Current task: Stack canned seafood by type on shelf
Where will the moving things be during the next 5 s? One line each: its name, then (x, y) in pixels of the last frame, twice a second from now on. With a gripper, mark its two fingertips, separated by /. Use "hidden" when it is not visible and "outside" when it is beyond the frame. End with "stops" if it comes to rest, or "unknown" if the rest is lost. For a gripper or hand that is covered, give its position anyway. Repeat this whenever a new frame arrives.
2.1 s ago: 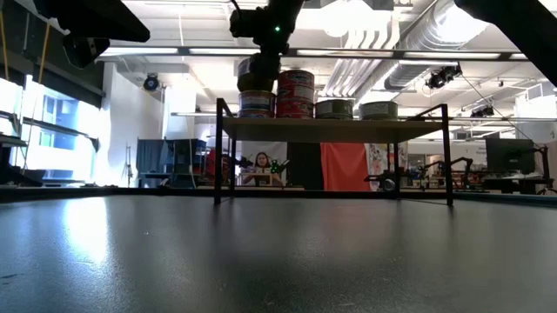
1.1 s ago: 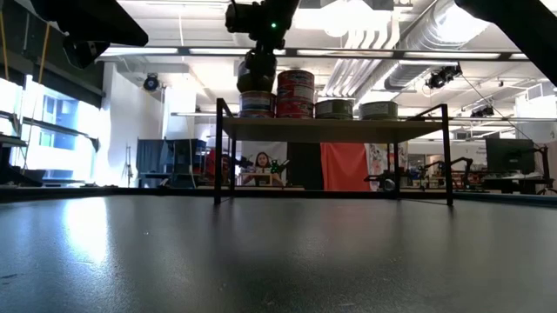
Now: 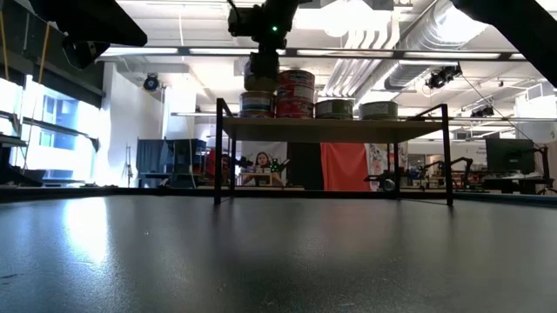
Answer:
left gripper: (146, 37)/(142, 44) (146, 37)/(142, 44) (146, 37)/(142, 44) (146, 37)/(142, 44) (145, 37)/(141, 44) (141, 36)/(137, 43) (141, 30)/(137, 37) (140, 24)/(137, 30) outside outside outside
right gripper: (262, 78)/(265, 69) (262, 79)/(265, 69) (263, 80)/(265, 70) (262, 79)/(265, 70) (260, 79)/(263, 69) (275, 81)/(277, 66) (346, 64)/(349, 54) (418, 47)/(422, 42) outside outside outside

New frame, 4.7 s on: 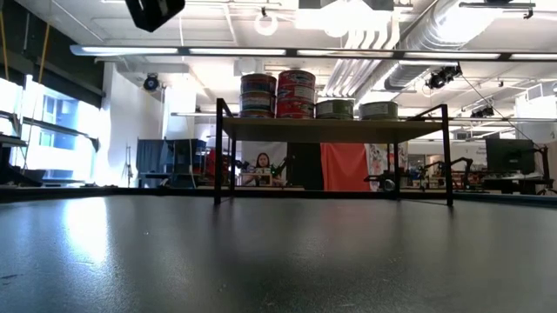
blue salmon can with red stripes: hidden hidden hidden (288, 195) (276, 194) (272, 194) (270, 189) (274, 181) (303, 174) (325, 174) (335, 174)
left gripper: outside outside outside (133, 42)/(128, 48) (198, 116)/(194, 121) (215, 175)/(211, 180) (220, 202)/(214, 207) (228, 211)/(222, 216) (200, 207)/(196, 211) (155, 169)/(150, 174) (162, 121)/(158, 125)
right gripper: outside outside outside (295, 176)/(300, 177) (335, 194)/(341, 194) (329, 193)/(334, 194) (310, 174)/(314, 176) (302, 149)/(307, 152) (293, 113)/(299, 114) (278, 91)/(283, 92) (313, 131)/(352, 123)

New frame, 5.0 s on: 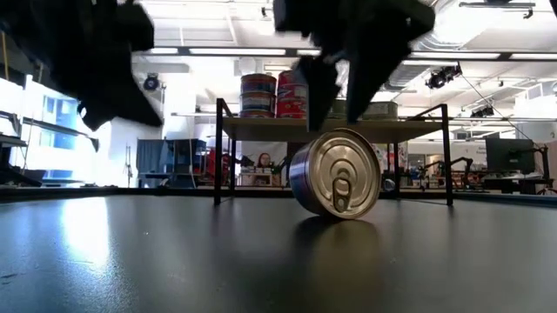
blue salmon can with red stripes: (335, 174) (331, 174) (259, 78) (254, 47) (261, 49) (268, 60) (271, 62) (272, 62) (270, 62) stops
left gripper: (162, 121)/(158, 125) (165, 65)/(161, 73) outside outside outside outside outside outside outside outside (236, 30)/(234, 33)
right gripper: (313, 131)/(352, 123) (304, 156)/(326, 163) (260, 74)/(269, 80) (258, 35)/(266, 51) (259, 34)/(274, 49) (261, 44)/(281, 55) (263, 46)/(283, 56) (265, 47)/(284, 56) (268, 47)/(282, 54) stops

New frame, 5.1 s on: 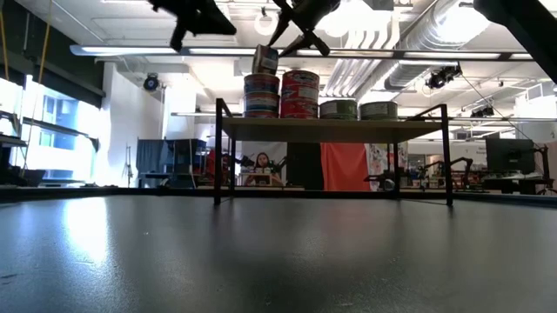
blue salmon can with red stripes: (265, 61) (263, 60) (264, 60) (264, 60) (264, 60) (261, 59) (263, 58) (266, 59) (267, 61) (265, 59) (214, 79)
left gripper: (236, 30)/(234, 33) (250, 51)/(248, 53) (247, 46)/(245, 49) (252, 53)/(250, 56) (255, 51)/(253, 55) (255, 47)/(254, 51) (258, 44)/(256, 48) (260, 45)/(258, 48) (261, 49)/(260, 52) (264, 48)/(262, 51) (261, 35)/(259, 39)
right gripper: (268, 46)/(278, 57) (265, 44)/(278, 59) (278, 42)/(290, 52) (289, 56)/(294, 58) (277, 67)/(280, 69) (270, 66)/(273, 68) (270, 71)/(273, 72) (280, 70)/(283, 71) (287, 64)/(290, 65) (278, 58)/(280, 60) (274, 60)/(277, 62)

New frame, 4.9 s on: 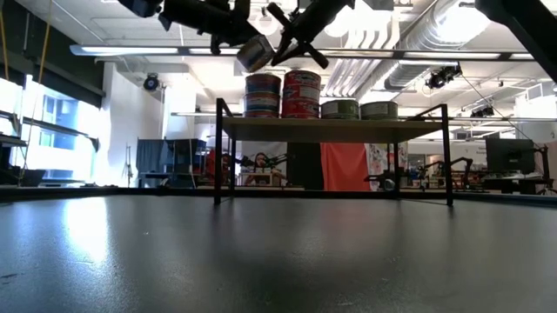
blue salmon can with red stripes: (255, 54) (100, 148) (34, 186) (32, 186) (33, 186) (35, 186) (50, 187) (127, 190) (190, 194) (228, 196) (228, 196)
left gripper: (263, 35)/(261, 38) (255, 36)/(254, 40) (206, 57)/(203, 61) (112, 105)/(107, 106) (64, 141)/(51, 141) (58, 158)/(54, 158) (78, 173)/(74, 173) (149, 173)/(144, 173) (206, 152)/(202, 154) (202, 135)/(196, 141) (154, 169)/(146, 177)
right gripper: (271, 63)/(273, 65) (284, 52)/(287, 53) (292, 33)/(296, 36) (293, 28)/(303, 36) (304, 48)/(308, 51) (307, 38)/(310, 41) (309, 21)/(312, 23) outside outside outside (285, 115)/(306, 135)

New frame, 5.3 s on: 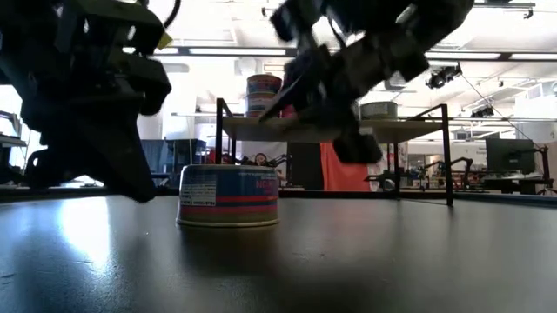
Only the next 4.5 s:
blue salmon can with red stripes: (228, 196) (242, 196) (244, 183) (246, 171) (257, 170) (252, 170) (243, 170) (244, 170) (245, 170) (260, 172)
left gripper: (155, 193)/(144, 202) (186, 199)/(177, 207) (200, 208)/(191, 215) (210, 209)/(202, 216) (200, 202)/(193, 207) (145, 203)/(138, 209) (119, 190)/(111, 195) (137, 147)/(131, 153) (155, 104)/(150, 110) (167, 90)/(162, 96)
right gripper: (259, 121)/(278, 134) (282, 184)/(292, 190) (286, 179)/(291, 183) (267, 131)/(272, 135) (247, 106)/(252, 110) outside outside outside (211, 142)/(298, 152) (234, 166)/(308, 155)

